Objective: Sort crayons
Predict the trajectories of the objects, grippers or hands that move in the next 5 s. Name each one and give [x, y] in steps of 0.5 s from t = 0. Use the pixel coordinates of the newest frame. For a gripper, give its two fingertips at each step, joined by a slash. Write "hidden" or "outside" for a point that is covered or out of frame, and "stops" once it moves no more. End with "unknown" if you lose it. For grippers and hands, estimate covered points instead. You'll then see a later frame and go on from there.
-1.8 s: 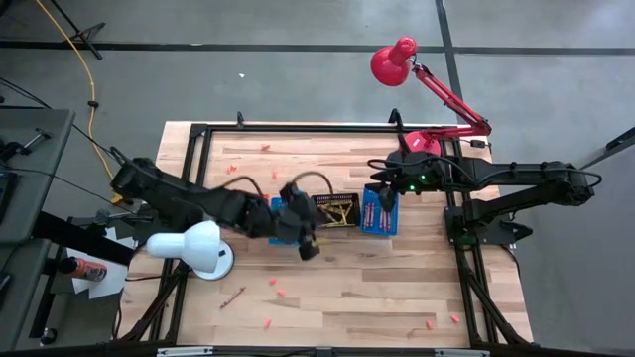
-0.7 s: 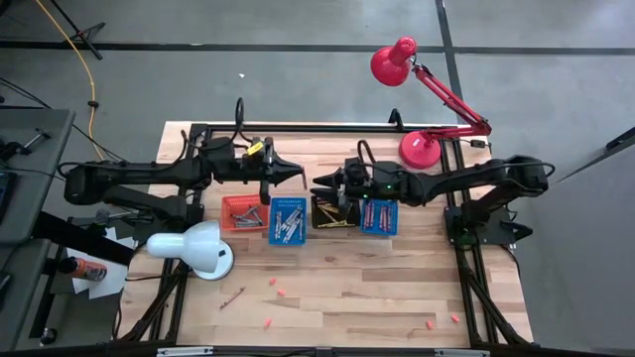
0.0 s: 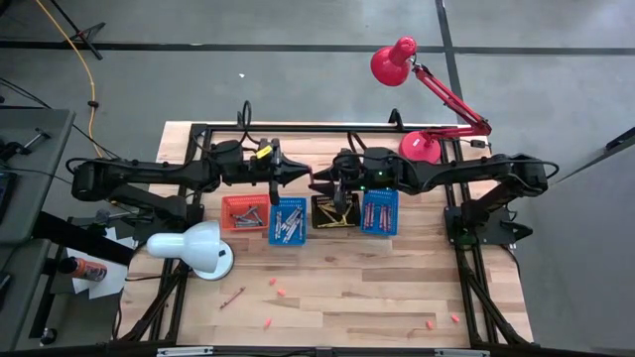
purple crayon: [312, 177] [311, 177] [317, 177] [348, 180] [378, 196] [375, 207] [372, 211] [370, 214] [370, 214] [369, 216] [368, 223]
robot's left gripper: [311, 169]/[311, 169] [311, 168]/[311, 168] [301, 158]/[302, 165] [278, 151]/[281, 160] [280, 152]/[283, 161] [279, 156]/[282, 165] stops
robot's right gripper: [310, 185]/[312, 177] [311, 179]/[311, 178] [312, 178]/[312, 178] [351, 181]/[351, 181] [382, 201]/[382, 201] [378, 201]/[378, 201] [376, 214]/[376, 214] [374, 217]/[380, 217] [378, 185]/[382, 185] [377, 185]/[377, 185] [374, 195]/[374, 195]

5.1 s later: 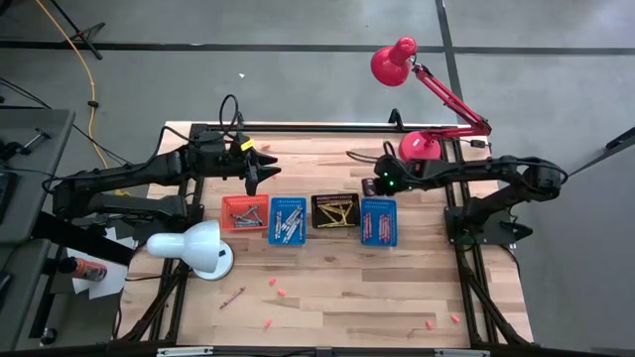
robot's left gripper: [277, 161]/[281, 169] [277, 161]/[281, 169] [277, 161]/[281, 169] [277, 161]/[281, 169] [277, 161]/[281, 169] [277, 161]/[280, 169] [276, 163]/[279, 171] [275, 162]/[279, 170] [275, 162]/[279, 170] [278, 154]/[282, 161] [270, 133]/[271, 141]
robot's right gripper: [372, 191]/[372, 191] [366, 183]/[367, 182] [364, 191]/[373, 186] [366, 195]/[374, 190] [370, 192]/[372, 191] [371, 191]/[371, 191] [367, 177]/[368, 177] [352, 169]/[352, 169] [347, 172]/[347, 172] [333, 172]/[333, 172] [300, 173]/[300, 173]

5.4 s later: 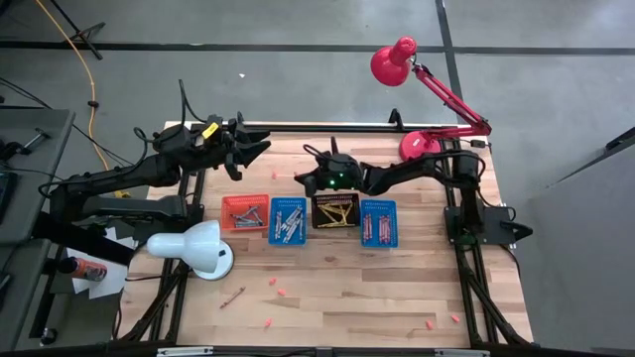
robot's left gripper: [270, 133]/[271, 141] [271, 134]/[272, 143] [275, 141]/[275, 148] [284, 145]/[285, 151] [313, 173]/[317, 181] [322, 238]/[323, 251] [284, 286]/[282, 302] [249, 331]/[249, 347] [229, 340]/[235, 353] [221, 313]/[230, 322] [221, 305]/[229, 313]
robot's right gripper: [295, 179]/[296, 178] [291, 185]/[295, 180] [346, 188]/[351, 180] [360, 178]/[364, 172] [361, 182]/[366, 176] [368, 199]/[373, 191] [367, 198]/[373, 190] [368, 191]/[375, 186] stops

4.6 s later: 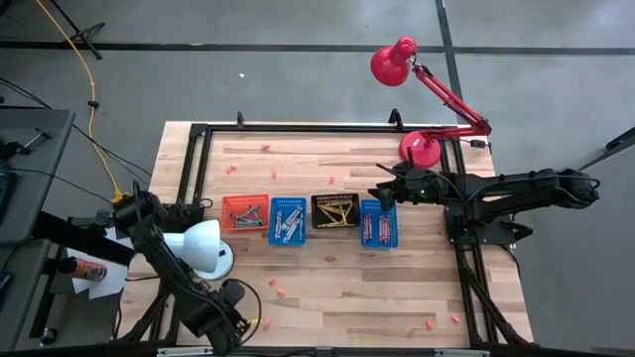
pink crayon: hidden hidden hidden hidden hidden [291, 246] [317, 187] [314, 189] [303, 209] [292, 229] [290, 233]
robot's left gripper: [220, 309]/[229, 318] [222, 306]/[230, 314] [225, 309]/[230, 314] [228, 311]/[228, 311] [228, 317]/[228, 317] [270, 282]/[270, 282] [321, 198]/[321, 198] [306, 177]/[306, 177] [297, 179]/[297, 179] [297, 178]/[297, 178] [285, 197]/[285, 199]
robot's right gripper: [368, 191]/[376, 186] [369, 190]/[377, 186] [370, 188]/[377, 184] [370, 188]/[377, 184] [371, 189]/[379, 185] [372, 190]/[380, 186] [363, 200]/[367, 195] [350, 182]/[350, 173] [299, 171]/[302, 159] [308, 171]/[311, 158] [334, 179]/[337, 166]

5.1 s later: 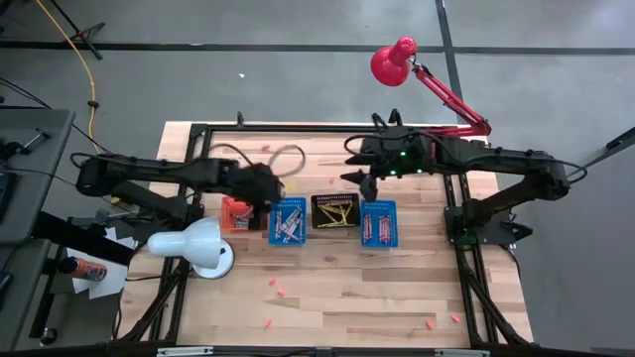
pink crayon: [290, 233] [290, 233] hidden hidden hidden hidden [299, 162] [314, 164] [318, 164] [351, 164] [377, 202]
robot's left gripper: [280, 202]/[280, 207] [289, 225]/[285, 236] [287, 225]/[283, 235] [285, 225]/[282, 232] [283, 225]/[282, 225] [282, 195]/[282, 195] [304, 162]/[304, 162] [319, 172]/[319, 172] [318, 170]/[318, 170] [292, 156]/[296, 165] [278, 150]/[283, 160]
robot's right gripper: [341, 176]/[345, 163] [352, 180]/[358, 167] [352, 184]/[358, 172] [352, 184]/[358, 171] [352, 183]/[358, 170] [351, 181]/[356, 168] [324, 169]/[328, 156] [314, 167]/[318, 155] [316, 160]/[316, 160] [343, 159]/[343, 159] [377, 206]/[377, 206]

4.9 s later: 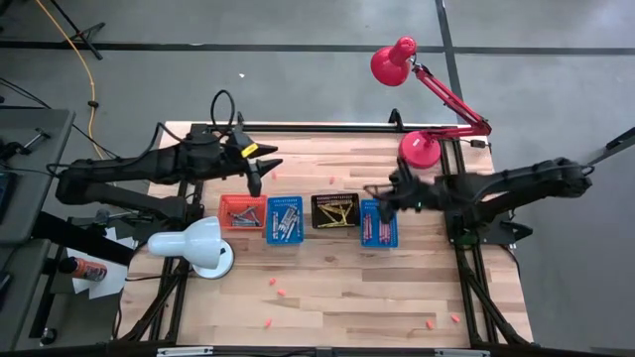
pink crayon: [376, 197] [379, 219] [380, 226] stops
robot's left gripper: [278, 149]/[282, 159] [279, 151]/[284, 161] [279, 151]/[284, 161] [285, 158]/[287, 167] [289, 162]/[289, 168] [270, 165]/[270, 165] [251, 169]/[251, 169] [247, 182]/[247, 182] stops
robot's right gripper: [375, 193]/[375, 193] [380, 216]/[381, 216] [374, 218]/[379, 218] [373, 190]/[374, 186] [358, 182]/[358, 173] [356, 179]/[356, 172] [356, 178]/[356, 177] [358, 178]/[358, 178] [383, 188]/[383, 188] [397, 195]/[397, 195] [397, 203]/[397, 203]

